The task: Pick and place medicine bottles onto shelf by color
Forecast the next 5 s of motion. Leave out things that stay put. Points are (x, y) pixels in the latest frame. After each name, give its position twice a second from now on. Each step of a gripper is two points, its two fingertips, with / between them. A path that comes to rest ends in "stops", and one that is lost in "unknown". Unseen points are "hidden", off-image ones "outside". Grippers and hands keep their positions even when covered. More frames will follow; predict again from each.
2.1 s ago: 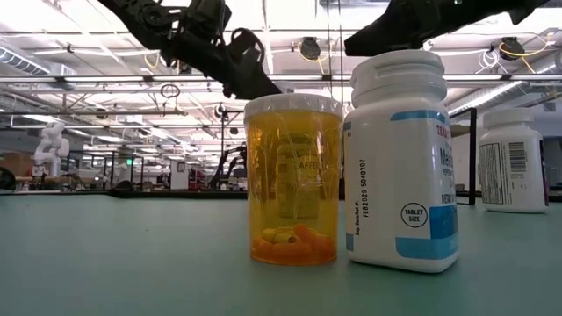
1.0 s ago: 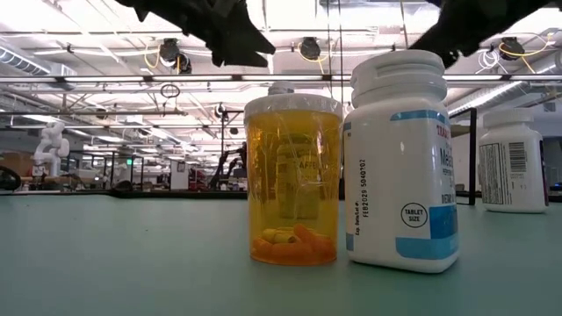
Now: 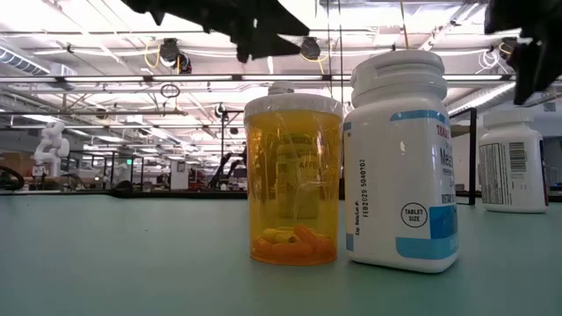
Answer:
white bottle with purple label: (513, 162) (513, 162) (508, 158) (496, 160) (487, 161) hidden hidden hidden hidden hidden hidden
robot's left gripper: (301, 51)/(309, 34) (312, 63)/(322, 44) (318, 51)/(325, 29) (318, 50)/(325, 29) (317, 52)/(325, 31) (317, 54)/(324, 34) (319, 45)/(325, 26) (318, 48)/(324, 31) (318, 54)/(325, 39) (361, 94)/(372, 86) (367, 128)/(379, 125)
robot's right gripper: (540, 92)/(521, 105) (553, 120)/(535, 124) (532, 117)/(501, 125) (508, 123)/(486, 124) (490, 121)/(480, 121) (441, 92)/(439, 101) (397, 112)/(402, 119) (382, 114)/(388, 125) (407, 110)/(390, 109) (427, 160)/(410, 157) (409, 158)/(396, 157)

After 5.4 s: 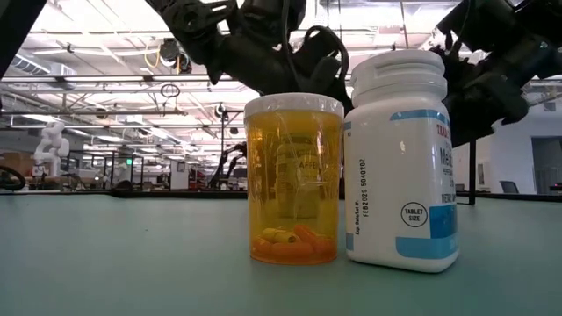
white bottle with purple label: hidden hidden hidden hidden hidden (355, 104) (337, 55) (326, 79) (323, 104) stops
robot's left gripper: (359, 134)/(372, 131) (350, 143)/(362, 142) (336, 109)/(347, 106) (318, 82)/(328, 78) (314, 85)/(325, 82) (270, 78)/(284, 77) (259, 78)/(273, 78) stops
robot's right gripper: (413, 153)/(399, 157) (413, 117)/(394, 127) (383, 55)/(371, 67) (388, 106)/(361, 115) (382, 128)/(361, 133) (357, 87)/(349, 98) (337, 20)/(338, 28) (323, 60)/(329, 63) (318, 90)/(325, 93) stops

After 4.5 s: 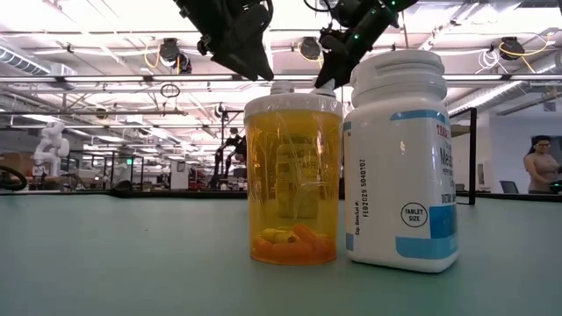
green-capped caffeine bottle: (298, 177) (298, 177) (298, 177) (298, 177) (298, 177) (298, 177) (298, 177) (298, 177) (298, 177) (298, 177) (302, 162)
robot's left gripper: (258, 79)/(273, 79) (258, 80)/(273, 80) (258, 80)/(273, 79) (281, 73)/(293, 70) (287, 71)/(296, 67) (285, 73)/(295, 68) (278, 81)/(290, 78) stops
robot's right gripper: (317, 86)/(324, 92) (315, 90)/(323, 96) (327, 61)/(335, 70) (385, 47)/(385, 63) (400, 58)/(379, 90) (345, 70)/(326, 96) (290, 113)/(278, 129) (288, 118)/(278, 130) (295, 112)/(282, 124) (300, 120)/(286, 131) (300, 128)/(290, 136)

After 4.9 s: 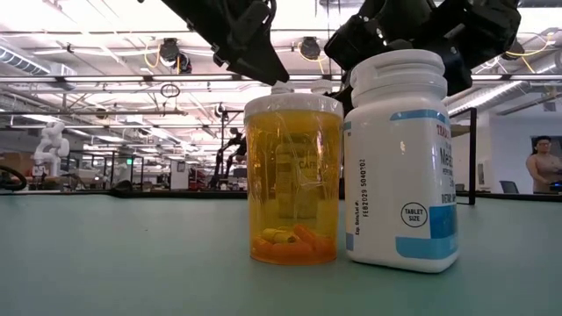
green-capped caffeine bottle: (298, 177) (321, 98) (333, 68) (320, 106) stops
white bottle with blue label: (401, 162) (401, 162) (401, 162) (401, 162) (401, 162) (401, 162) (401, 162) (401, 162) (400, 163) (391, 145) (374, 75)
robot's left gripper: (276, 83)/(288, 80) (269, 88)/(282, 87) (266, 92)/(280, 92) (266, 91)/(280, 91) (266, 92)/(280, 91) (264, 93)/(278, 94) (264, 93)/(278, 93) (278, 84)/(291, 79) (278, 83)/(292, 77) (279, 82)/(293, 75) (274, 88)/(286, 84)
robot's right gripper: (301, 128)/(290, 137) (317, 57)/(313, 69) (332, 44)/(337, 50) (322, 87)/(328, 90) (317, 82)/(326, 89) (330, 49)/(334, 60) (362, 45)/(345, 73) (418, 44)/(351, 93) (458, 60)/(347, 118) (418, 84)/(351, 119) (370, 20)/(341, 45)

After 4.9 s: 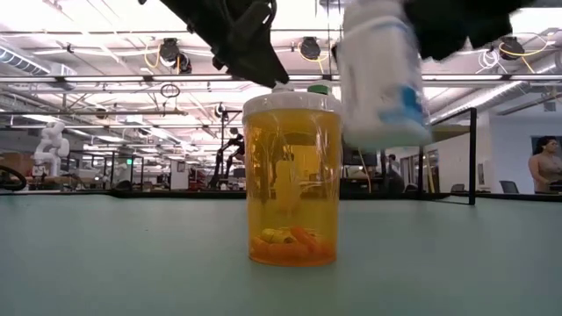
white bottle with blue label: (383, 72) (339, 90) (320, 103) (320, 107) (320, 107) (320, 107) (320, 107) (320, 107) (320, 107) hidden (320, 107)
small white bottle: (287, 186) (287, 186) (287, 186) (287, 186) (287, 186) (287, 186) (287, 186) (287, 186) (287, 186) (307, 161) (339, 115)
robot's left gripper: (276, 86)/(288, 81) (270, 94)/(282, 93) (269, 95)/(281, 94) (268, 96)/(279, 96) (266, 98)/(277, 98) (268, 96)/(279, 95) (268, 95)/(280, 94) (270, 92)/(281, 90) (270, 93)/(280, 92) (269, 94)/(279, 93) (264, 99)/(273, 99)
robot's right gripper: (395, 15)/(352, 49) (321, 60)/(322, 67) (318, 88)/(322, 91) (318, 89)/(323, 95) (317, 78)/(321, 84) (329, 51)/(331, 60) (344, 25)/(336, 41) (319, 92)/(315, 104) (278, 157)/(280, 161) (279, 171)/(280, 173) (337, 80)/(335, 88)

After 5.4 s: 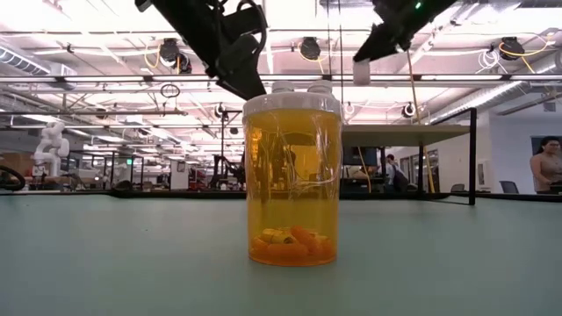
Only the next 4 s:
small white bottle: (362, 71) (351, 115) stops
robot's left gripper: (261, 103)/(270, 105) (258, 106)/(267, 108) (258, 106)/(267, 108) (258, 106)/(267, 108) (264, 102)/(274, 102) (291, 68)/(295, 58) (298, 88)/(294, 68) (329, 120)/(306, 88) (322, 112)/(290, 74)
robot's right gripper: (355, 60)/(358, 62) (344, 111)/(349, 112) (342, 112)/(349, 114) (348, 91)/(356, 94) (359, 76)/(363, 81) (370, 66)/(366, 78) (386, 73)/(381, 82) stops

